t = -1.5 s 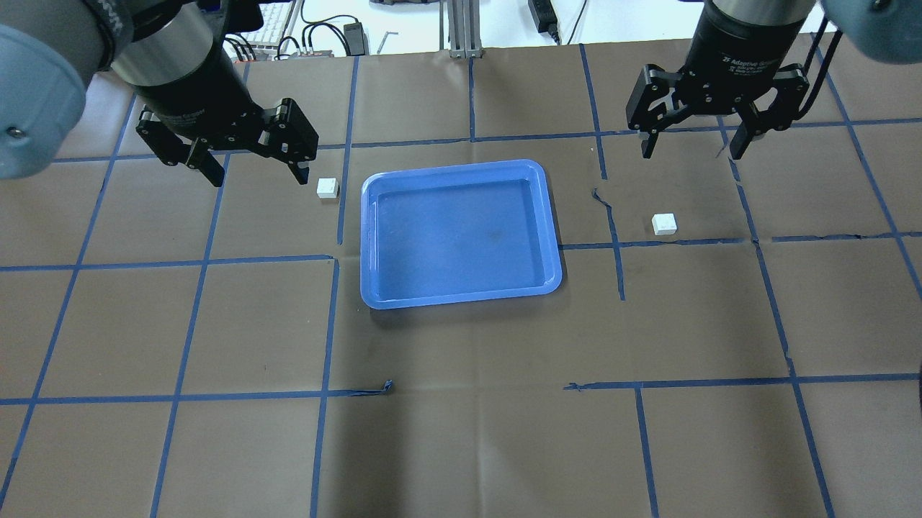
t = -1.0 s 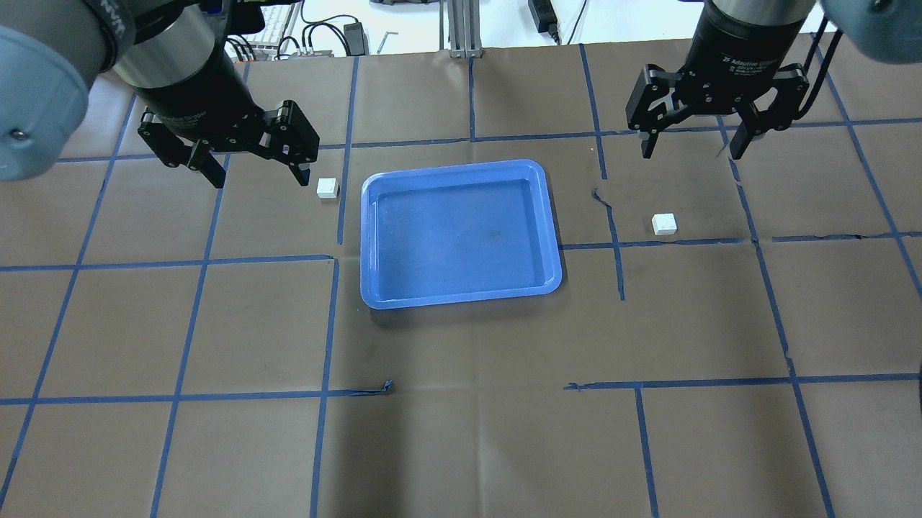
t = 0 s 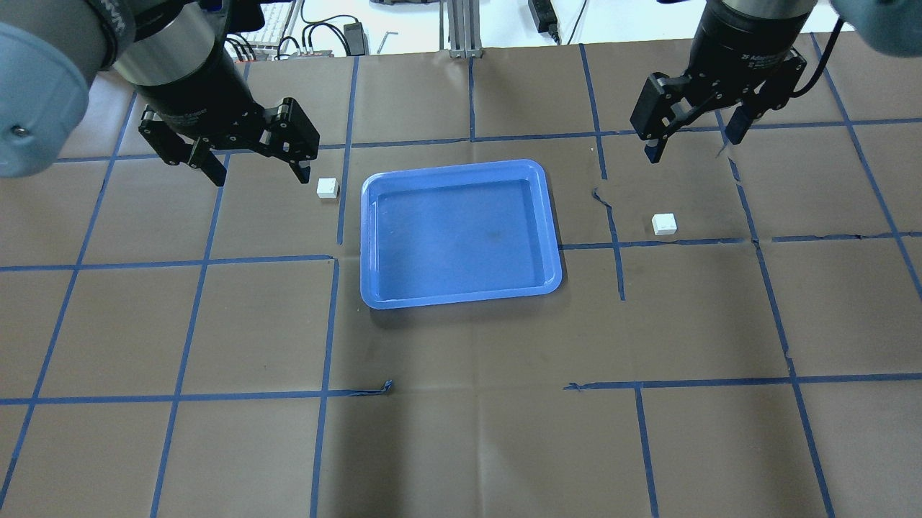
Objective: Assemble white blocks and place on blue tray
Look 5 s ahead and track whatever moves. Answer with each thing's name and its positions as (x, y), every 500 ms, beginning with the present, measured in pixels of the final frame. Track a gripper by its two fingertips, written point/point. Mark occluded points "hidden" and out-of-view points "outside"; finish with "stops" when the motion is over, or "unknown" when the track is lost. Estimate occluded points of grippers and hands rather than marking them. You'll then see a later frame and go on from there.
white block: (327, 189) (327, 189) (327, 189) (327, 189) (327, 189) (327, 189) (326, 187) (324, 184) (362, 194) (421, 216) (439, 230)
robot's left gripper: (228, 179)/(304, 176) (238, 168)/(310, 163) (258, 159)/(318, 154) (287, 157)/(338, 152) (309, 172)/(354, 169) (308, 182)/(353, 180) (314, 186)/(343, 185) (319, 179)/(336, 179) (360, 187)/(375, 195) (427, 208)/(437, 223) (446, 220)/(451, 237)
robot's right gripper: (652, 157)/(727, 142) (663, 141)/(714, 99) (671, 124)/(688, 67) (695, 103)/(682, 49) (702, 117)/(685, 69) (695, 153)/(680, 107) (683, 187)/(675, 142) (670, 223)/(660, 178) (668, 239)/(657, 195) (666, 247)/(655, 206) (668, 242)/(660, 210)

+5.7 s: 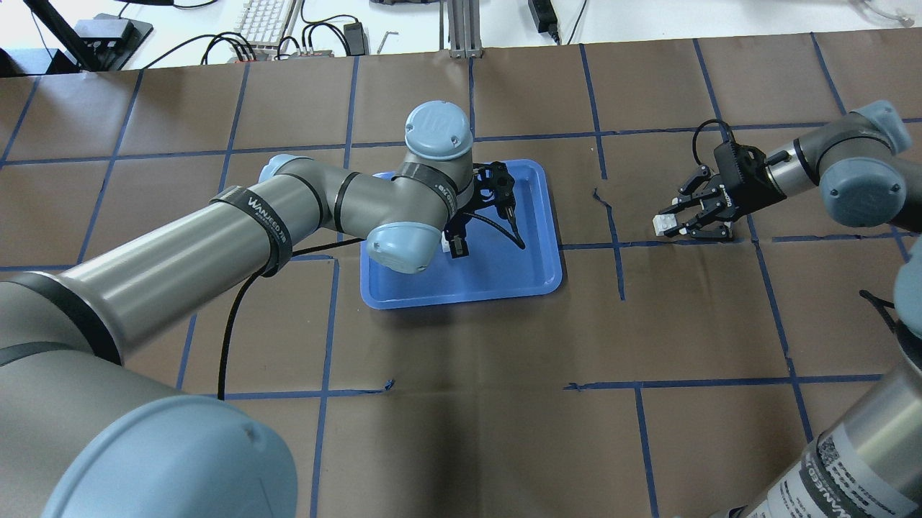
white block: (664, 224) (676, 194) (675, 188) (667, 191) (655, 190) (598, 189) (526, 197) (483, 218) (470, 234) (467, 240) (464, 242)
robot's left gripper: (454, 232)/(458, 249) (455, 234)/(457, 251) (454, 240)/(457, 261) (449, 211)/(457, 254) (421, 188)/(434, 239) (331, 163)/(377, 210) (261, 157)/(330, 173) (204, 156)/(279, 162) (195, 158)/(272, 163) (193, 161)/(270, 166) (188, 161)/(266, 165)
robot's right gripper: (666, 233)/(662, 217) (678, 206)/(674, 189) (677, 196)/(674, 178) (669, 200)/(666, 183) (650, 199)/(647, 181) (595, 193)/(593, 175) (527, 205)/(526, 187) (478, 227)/(478, 210) (469, 243)/(470, 226) (467, 249)/(467, 232) (462, 251)/(463, 234)

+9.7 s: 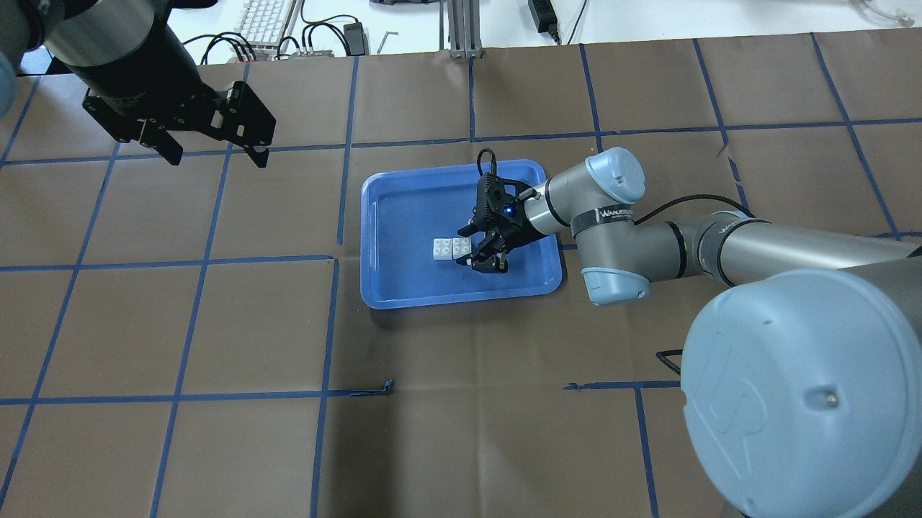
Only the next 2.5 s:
robot's right gripper: (460, 260)/(461, 235) (471, 244)/(478, 201) (510, 211)/(527, 170) (583, 175)/(625, 145) (657, 156)/(725, 140) (638, 140)/(716, 131)

